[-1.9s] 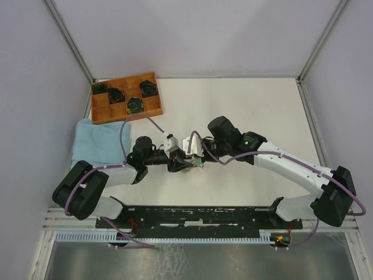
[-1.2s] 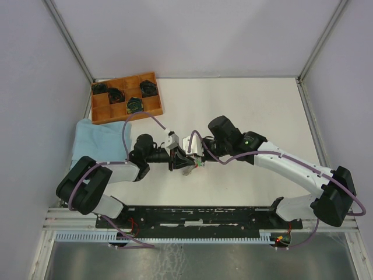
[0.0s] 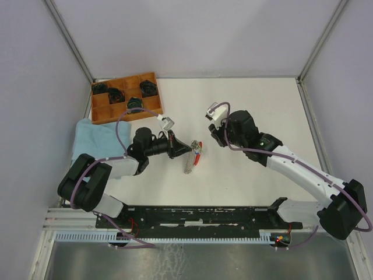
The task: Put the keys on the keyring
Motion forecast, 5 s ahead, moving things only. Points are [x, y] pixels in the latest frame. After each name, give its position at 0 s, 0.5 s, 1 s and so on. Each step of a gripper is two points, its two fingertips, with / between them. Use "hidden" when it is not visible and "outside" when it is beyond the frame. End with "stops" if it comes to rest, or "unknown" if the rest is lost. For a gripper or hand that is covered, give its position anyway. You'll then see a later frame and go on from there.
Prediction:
keyring with red holder and keys: [193, 156] [192, 157] [192, 157] [192, 156] [193, 154] [193, 153] [194, 151] [197, 151] [203, 161] [196, 155] [199, 157]
robot's left gripper: [192, 149]/[192, 149] [191, 149]/[191, 149] [191, 148]/[191, 148] [191, 147]/[191, 147] [190, 147]/[190, 147] [190, 145]/[190, 145] [188, 144]/[189, 146] [184, 143]/[187, 146] [182, 138]/[185, 142] [193, 147]/[195, 150] [192, 152]/[194, 155]
robot's right gripper: [212, 134]/[215, 130] [198, 145]/[202, 143] [191, 144]/[194, 143] [192, 148]/[194, 147] [190, 146]/[191, 146] [189, 143]/[190, 143] [190, 141]/[190, 141] [192, 140]/[192, 140] [199, 147]/[199, 147] [197, 151]/[197, 151] [196, 150]/[196, 150]

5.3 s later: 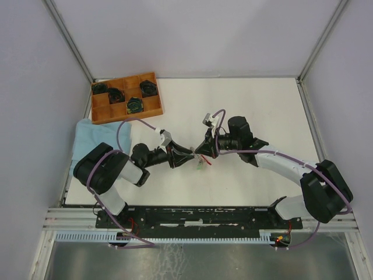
keyring with red holder and keys: [201, 158] [201, 162] [201, 163] [202, 164] [200, 165] [198, 167] [193, 162] [193, 162] [201, 162] [198, 163] [195, 165]
robot's right gripper: [195, 151]/[195, 151] [194, 151]/[194, 151] [194, 152]/[194, 152] [195, 153]/[195, 153] [195, 154]/[195, 154] [195, 155]/[195, 155] [204, 157]/[206, 154] [205, 153]/[207, 149] [202, 152]/[204, 147] [201, 156]/[201, 153] [200, 158]/[200, 156]

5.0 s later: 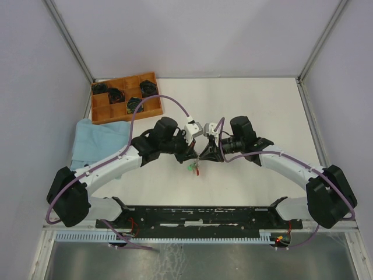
keyring with red holder and keys: [195, 166] [198, 165] [199, 164] [199, 165] [197, 167] [196, 165] [194, 162] [195, 160] [195, 162] [195, 164] [193, 158]
robot's left gripper: [197, 156]/[197, 156] [197, 156]/[197, 156] [197, 156]/[197, 156] [198, 157]/[198, 157] [199, 157]/[199, 157] [189, 150]/[191, 153] [187, 146]/[190, 150] [191, 147]/[193, 152] [193, 149]/[194, 151] [196, 152]/[196, 152] [194, 150]/[194, 150]
robot's right gripper: [200, 158]/[200, 156] [200, 154]/[200, 152] [200, 155]/[200, 153] [200, 154]/[200, 151] [199, 156]/[199, 156] [198, 153]/[198, 153] [197, 150]/[197, 150] [197, 150]/[197, 150] [196, 151]/[196, 151] [196, 155]/[196, 155] [200, 156]/[200, 152]

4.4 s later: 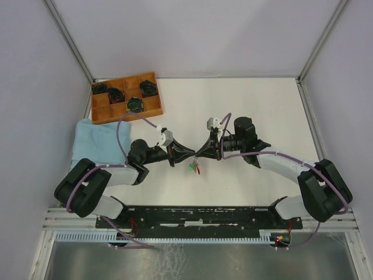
keyring with red holder and keys: [195, 164] [193, 159] [191, 153] [182, 153] [180, 153] [179, 151] [180, 150] [182, 149] [183, 150] [183, 152] [185, 153]
robot's left gripper: [196, 152]/[196, 152] [194, 151]/[194, 151] [188, 143]/[188, 143] [184, 148]/[184, 148] [184, 149]/[184, 149] [182, 146]/[182, 146] [181, 142]/[181, 142] [182, 140]/[182, 140] [184, 142]/[184, 142] stops
robot's right gripper: [196, 155]/[196, 155] [199, 156]/[199, 153] [201, 155]/[203, 148] [188, 166]/[190, 160] [191, 163]/[193, 157] [192, 162]/[201, 144] [195, 158]/[207, 142] [185, 161]/[192, 147] [185, 152]/[187, 147] [185, 146]/[186, 143] [185, 145]/[186, 143]

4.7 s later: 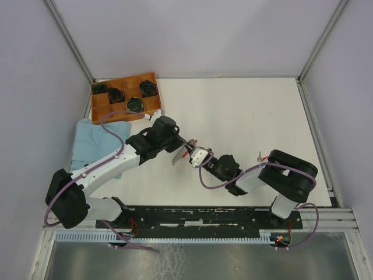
keyring with red holder and keys: [183, 152] [187, 154] [192, 155] [196, 156] [194, 160] [191, 163] [190, 165] [191, 167] [192, 167] [190, 163] [188, 158]
robot's left gripper: [185, 142]/[185, 142] [187, 141]/[187, 141] [181, 142]/[185, 140] [181, 140]/[186, 142] [188, 153]/[191, 160] [193, 157]/[194, 161] [193, 160]/[194, 163] [194, 161]/[194, 162] [193, 161]/[193, 161] [189, 153]/[189, 153] [185, 148]/[185, 148]
robot's right gripper: [185, 145]/[186, 143] [186, 144]/[186, 143] [188, 144]/[188, 144] [199, 148]/[199, 148] [197, 155]/[197, 155] [196, 159]/[196, 159] [195, 161]/[195, 161] [194, 161]/[194, 161] [195, 160]/[195, 160] [205, 151]/[212, 140] [201, 148]/[209, 139]

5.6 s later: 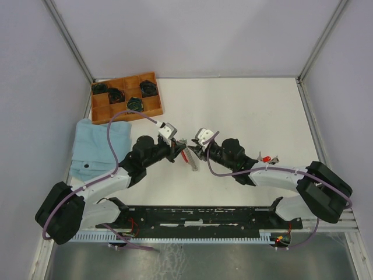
robot's right gripper: [188, 145]/[191, 140] [186, 144]/[188, 141] [186, 143]/[187, 140] [187, 142]/[188, 139] [187, 139]/[187, 139] [187, 137]/[188, 136] [197, 144]/[201, 137] [199, 147]/[203, 140] [193, 143]/[197, 136] [190, 145]/[193, 138] [189, 142]/[191, 138]

